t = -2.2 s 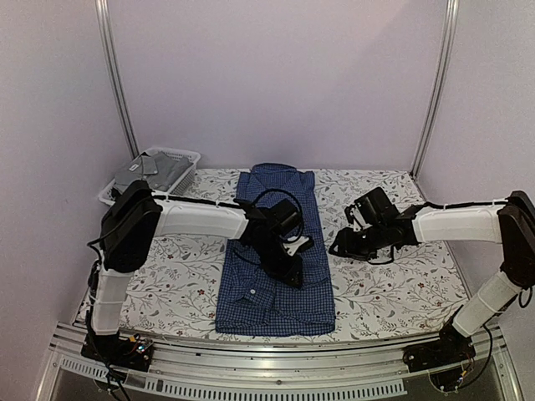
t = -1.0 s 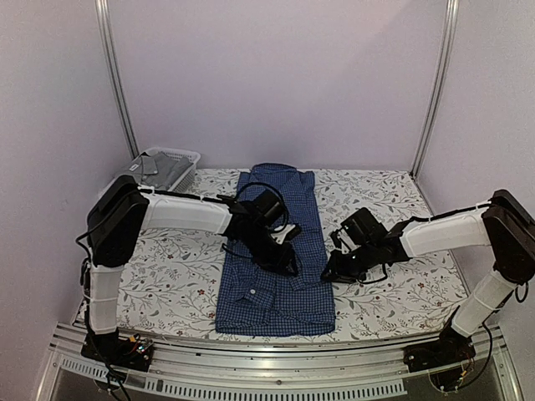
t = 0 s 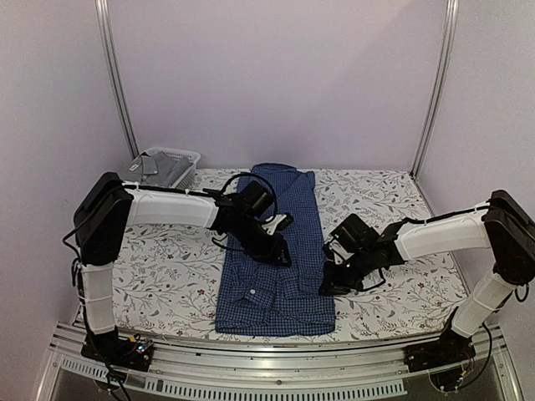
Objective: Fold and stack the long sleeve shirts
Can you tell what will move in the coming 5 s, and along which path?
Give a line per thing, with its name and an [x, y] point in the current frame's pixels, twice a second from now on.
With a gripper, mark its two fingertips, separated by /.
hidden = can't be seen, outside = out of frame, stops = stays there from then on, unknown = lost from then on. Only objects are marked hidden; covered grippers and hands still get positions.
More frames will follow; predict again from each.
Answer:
robot's left gripper: [281, 263]/[290, 264] [276, 248]/[284, 248] [261, 201]/[272, 200] [262, 196]/[273, 195] [261, 207]/[271, 206] [268, 210]/[279, 211] [263, 217]/[274, 217] [244, 225]/[254, 224] [243, 254]/[253, 252] [254, 282]/[260, 280] [250, 292]/[255, 291]
robot's right gripper: [319, 293]/[320, 293] [315, 289]/[327, 290] [327, 229]/[338, 233] [323, 183]/[330, 187] [313, 183]/[318, 186] [312, 181]/[312, 181] [310, 172]/[316, 176] [317, 186]/[326, 190] [313, 231]/[322, 234] [308, 272]/[316, 274] [312, 284]/[319, 286]

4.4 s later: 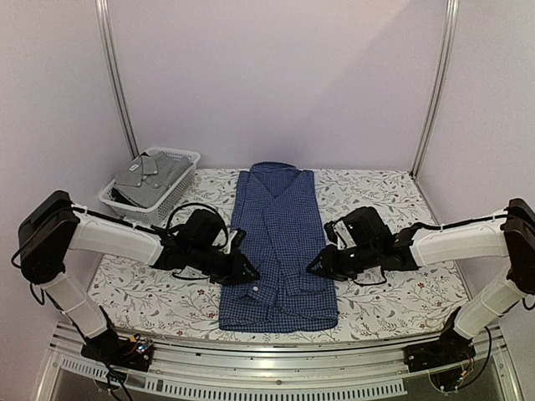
blue checked shirt: [278, 252] [278, 252] [278, 252] [278, 252] [278, 252] [278, 252] [278, 252] [280, 240] [278, 217] stops
robot's left gripper: [253, 280]/[260, 278] [251, 292]/[256, 291] [231, 286]/[239, 284] [218, 289]/[229, 285] [226, 295]/[236, 292] [231, 297]/[238, 295] [238, 296]/[239, 296] [247, 262]/[247, 262] [245, 224]/[245, 224] [239, 225]/[242, 221] [230, 222]/[244, 209]
robot's right gripper: [307, 270]/[315, 273] [311, 284]/[319, 286] [327, 289]/[336, 292] [326, 285]/[339, 290] [322, 287]/[331, 292] [322, 290]/[328, 292] [325, 292]/[325, 292] [320, 259]/[320, 259] [316, 227]/[316, 227] [313, 226]/[317, 229] [316, 213]/[326, 219]

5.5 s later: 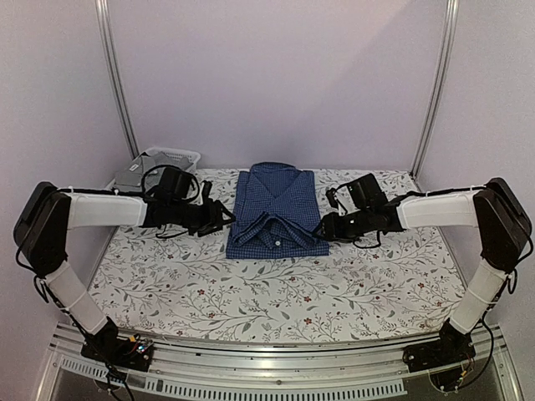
robot's left gripper: [223, 227]/[235, 219] [232, 245]/[244, 242] [242, 227]/[246, 226] [243, 207]/[246, 206] [228, 206]/[242, 200] [221, 213]/[235, 207] [224, 214]/[237, 209] [223, 210]/[236, 205] [223, 210]/[237, 205] [223, 209]/[236, 203] [220, 203]/[234, 197]
robot's right gripper: [313, 235]/[323, 236] [312, 243]/[323, 243] [309, 233]/[311, 233] [311, 199]/[314, 199] [310, 197]/[323, 199] [312, 214]/[319, 214] [298, 212]/[305, 213] [304, 208]/[313, 210] [302, 192]/[309, 193] [291, 217]/[292, 217] [278, 216]/[282, 217]

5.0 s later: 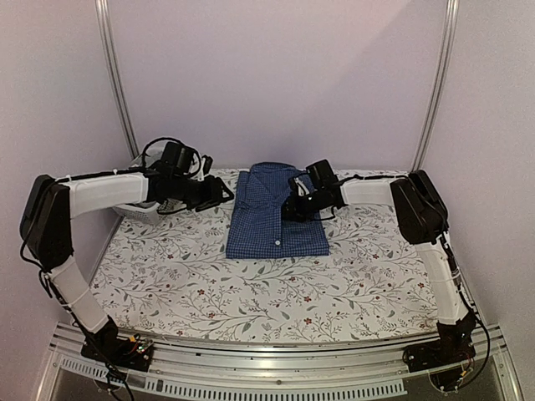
robot's left gripper: [220, 202]/[233, 197] [220, 203]/[233, 198] [235, 212]/[244, 208] [240, 213]/[245, 210] [237, 213]/[242, 210] [238, 209]/[244, 206] [232, 198]/[242, 194] [237, 221]/[245, 218] [243, 232]/[250, 228] [236, 254]/[243, 250] [225, 254]/[232, 251]
robot's right gripper: [278, 214]/[282, 216] [278, 209]/[283, 212] [284, 195]/[289, 200] [285, 184]/[291, 189] [305, 194]/[311, 198] [313, 208]/[318, 212] [309, 222]/[315, 226] [311, 205]/[319, 208] [299, 231]/[306, 235] [312, 248]/[318, 252] [325, 247]/[332, 250]

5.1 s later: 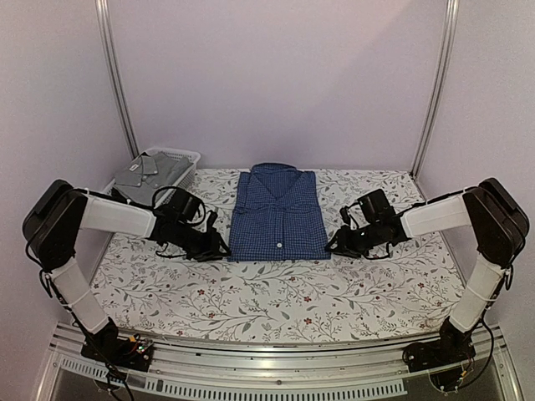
blue checked shirt: [278, 216] [278, 216] [278, 216] [279, 229] [280, 241] [281, 254] [278, 236] [279, 240] [282, 252] [286, 264] [284, 252]
robot's left gripper: [223, 257]/[231, 254] [222, 261]/[230, 259] [228, 259]/[233, 257] [231, 261]/[231, 261] [227, 298]/[227, 298] [222, 304]/[222, 304] [229, 240]/[229, 240] [242, 209]/[242, 209] [238, 243]/[238, 243] [236, 232]/[236, 232] [231, 212]/[231, 212]
robot's right gripper: [327, 249]/[334, 251] [328, 256]/[334, 257] [325, 257]/[330, 258] [328, 259]/[328, 259] [338, 298]/[338, 298] [342, 295]/[342, 295] [329, 229]/[330, 229] [323, 209]/[323, 209] [329, 247]/[330, 247] [338, 231]/[338, 231] [336, 214]/[336, 214]

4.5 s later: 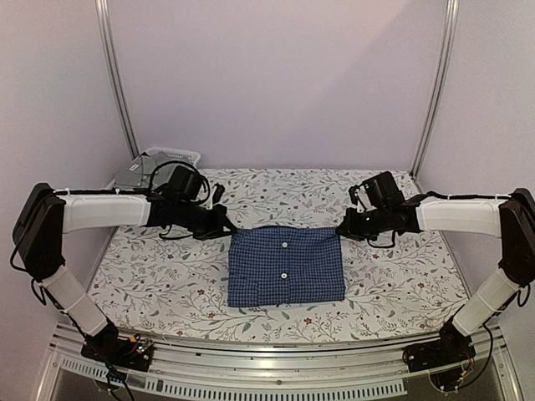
blue checked shirt: [286, 265] [283, 251] stops
robot's left gripper: [235, 231]/[235, 231] [231, 212]/[231, 212] [231, 216]/[235, 215] [230, 204]/[239, 202] [260, 233]/[263, 232] [254, 220]/[258, 219] [255, 238]/[260, 237] [243, 273]/[247, 272] [237, 273]/[242, 272] [225, 262]/[235, 260] [228, 256]/[239, 253]
robot's right gripper: [338, 230]/[338, 230] [336, 213]/[336, 213] [331, 213]/[335, 214] [313, 206]/[322, 207] [296, 221]/[302, 221] [301, 215]/[308, 217] [300, 210]/[309, 212] [302, 204]/[311, 206] [314, 221]/[322, 223] [318, 221]/[326, 224] [320, 217]/[332, 220]

